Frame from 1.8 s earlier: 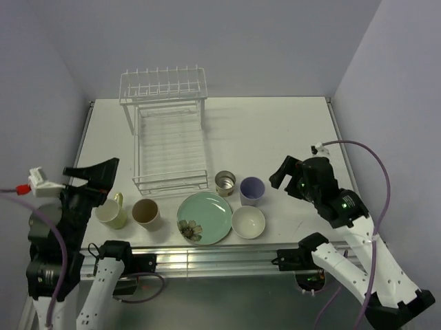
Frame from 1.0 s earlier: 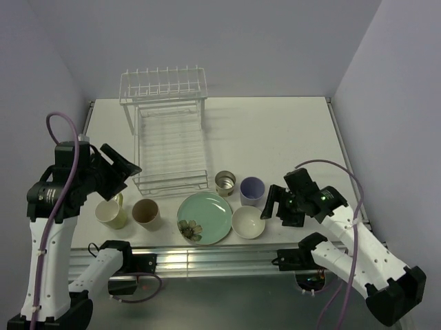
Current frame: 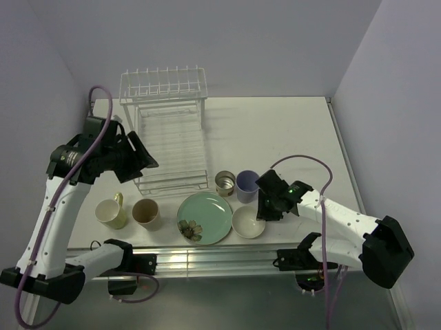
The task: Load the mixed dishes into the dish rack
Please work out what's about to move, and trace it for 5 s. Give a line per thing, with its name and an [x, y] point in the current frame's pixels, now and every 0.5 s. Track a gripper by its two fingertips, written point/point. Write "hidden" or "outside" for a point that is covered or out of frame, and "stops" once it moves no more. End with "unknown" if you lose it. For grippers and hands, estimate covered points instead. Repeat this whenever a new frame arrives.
beige bowl with white interior: [248, 222] [250, 221] [241, 207] [222, 191] [212, 187] [211, 184] [207, 179] [204, 172] [203, 168] [202, 167] [200, 165]
robot's left gripper: [142, 173]/[156, 163] [163, 168]/[179, 161] [183, 176]/[199, 173] [192, 184]/[208, 182] [193, 191]/[203, 190] [199, 191]/[201, 190] [194, 184]/[196, 183] [202, 181]/[204, 180] [203, 177]/[204, 176] [202, 175]/[203, 175] [200, 173]/[201, 172]
robot's right gripper: [258, 219]/[264, 219] [261, 224]/[261, 224] [262, 206]/[262, 206] [243, 191]/[243, 191] [228, 181]/[228, 181] [222, 183]/[232, 181] [213, 184]/[237, 176] [206, 175]/[225, 170] [207, 171]/[225, 168] [204, 168]/[219, 167] [202, 168]/[216, 167]

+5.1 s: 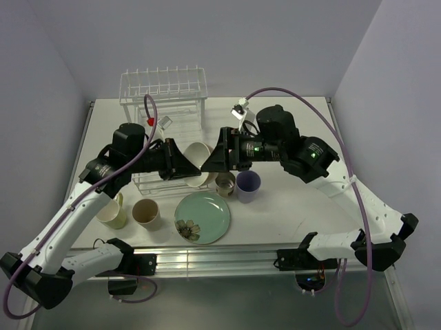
beige bowl with white interior: [200, 164] [194, 163] [194, 162] [193, 162] [189, 147] [186, 148] [185, 149] [186, 149] [185, 149] [182, 150] [180, 152]
robot's left gripper: [199, 173]/[200, 172] [189, 171]/[198, 165] [183, 173]/[193, 166] [174, 173]/[186, 165] [142, 165]/[159, 155] [133, 176]/[151, 165] [127, 185]/[145, 173] [127, 186]/[146, 174] [126, 190]/[145, 178] [125, 191]/[144, 179] [123, 192]/[143, 180]
robot's right gripper: [201, 168]/[215, 167] [191, 163]/[205, 163] [193, 161]/[207, 163] [193, 161]/[207, 163] [184, 146]/[201, 146] [179, 143]/[197, 139] [175, 157]/[192, 148] [182, 155]/[198, 144] [182, 155]/[196, 144] [178, 160]/[190, 148] [174, 164]/[188, 149]

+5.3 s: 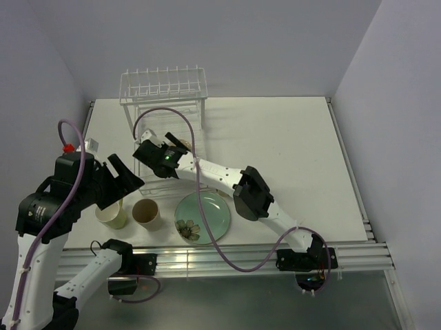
beige bowl with white interior: [180, 153] [179, 155] [180, 156] [181, 157] [181, 157] [180, 157] [181, 142] [182, 122] stops
robot's left gripper: [124, 193]/[143, 181] [125, 194]/[143, 183] [130, 201]/[146, 190] [130, 200]/[146, 189] [130, 200]/[147, 189] [131, 200]/[147, 188] [132, 200]/[148, 189] [134, 206]/[149, 196] [127, 210]/[139, 201] [108, 212]/[119, 201] [113, 208]/[123, 200]
robot's right gripper: [172, 165]/[186, 149] [163, 167]/[179, 151] [166, 165]/[183, 151] [170, 162]/[179, 155] [178, 159]/[178, 159] [178, 164]/[178, 164] [180, 152]/[180, 152] [182, 139]/[182, 139] [163, 131]/[165, 130] [198, 152]/[202, 150] [220, 155]/[224, 152]

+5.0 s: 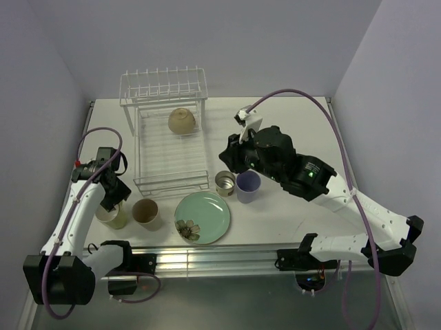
yellow-green mug: [112, 213] [113, 217] [101, 195] [127, 161] [159, 144] [165, 144] [165, 144] [165, 145] [165, 148] [165, 157] [176, 138]
robot's left gripper: [114, 208]/[124, 200] [122, 211]/[123, 209] [108, 198]/[110, 196] [126, 146]/[127, 144] [155, 138]/[154, 136] [153, 137]/[152, 135] [154, 139]/[153, 138] [153, 138]/[152, 136] [155, 140]/[153, 138] [160, 154]/[150, 129] [139, 174]/[146, 148]
robot's right gripper: [220, 155]/[224, 153] [234, 149]/[239, 147] [228, 153]/[232, 151] [196, 165]/[212, 159] [197, 149]/[201, 152] [185, 136]/[187, 141] [171, 139]/[172, 144] [168, 138]/[167, 143] [165, 144]/[162, 150] [163, 154]/[167, 158] [167, 142]/[182, 140]

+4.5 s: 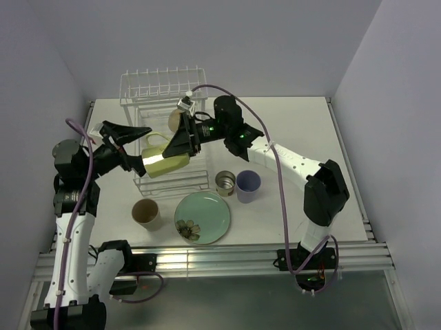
yellow-green mug: [165, 157] [176, 138] [183, 152] [185, 154] [187, 155] [187, 155] [186, 156] [186, 156] [186, 156] [187, 156] [190, 150]
robot's left gripper: [160, 154]/[150, 129] [139, 174]/[146, 148] [129, 181]/[142, 158] [129, 182]/[142, 160] [129, 182]/[143, 161] [130, 182]/[143, 161] [131, 186]/[144, 164] [130, 195]/[143, 175] [132, 197]/[137, 190] [132, 198]/[138, 190] [133, 204]/[140, 195]
robot's right gripper: [163, 154]/[167, 158] [167, 142]/[182, 139] [175, 161]/[193, 151] [176, 161]/[193, 150] [177, 161]/[195, 150] [175, 158]/[194, 146] [174, 153]/[193, 140] [186, 148]/[196, 142] [189, 157]/[189, 157] [184, 161]/[184, 161] [180, 161]/[180, 161]

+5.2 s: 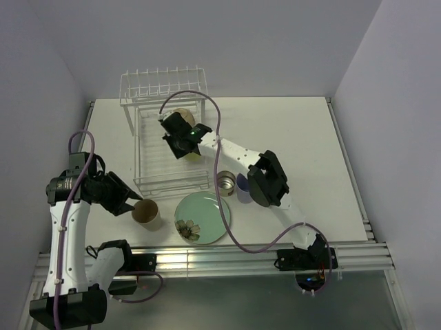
robot's left gripper: [134, 207]/[140, 198] [131, 215]/[139, 204] [132, 219]/[140, 208] [134, 216]/[140, 205] [134, 220]/[141, 209] [134, 220]/[141, 210] [133, 220]/[141, 210] [133, 220]/[141, 210] [133, 220]/[141, 210] [132, 222]/[141, 210] [133, 226]/[141, 216]
robot's right gripper: [179, 153]/[179, 153] [174, 153]/[174, 153] [173, 157]/[173, 157] [182, 146]/[182, 146] [182, 130]/[182, 130] [184, 127]/[184, 127] [187, 124]/[187, 124] [192, 128]/[192, 128] [192, 133]/[192, 133] [193, 133]/[193, 133] [193, 125]/[193, 125]

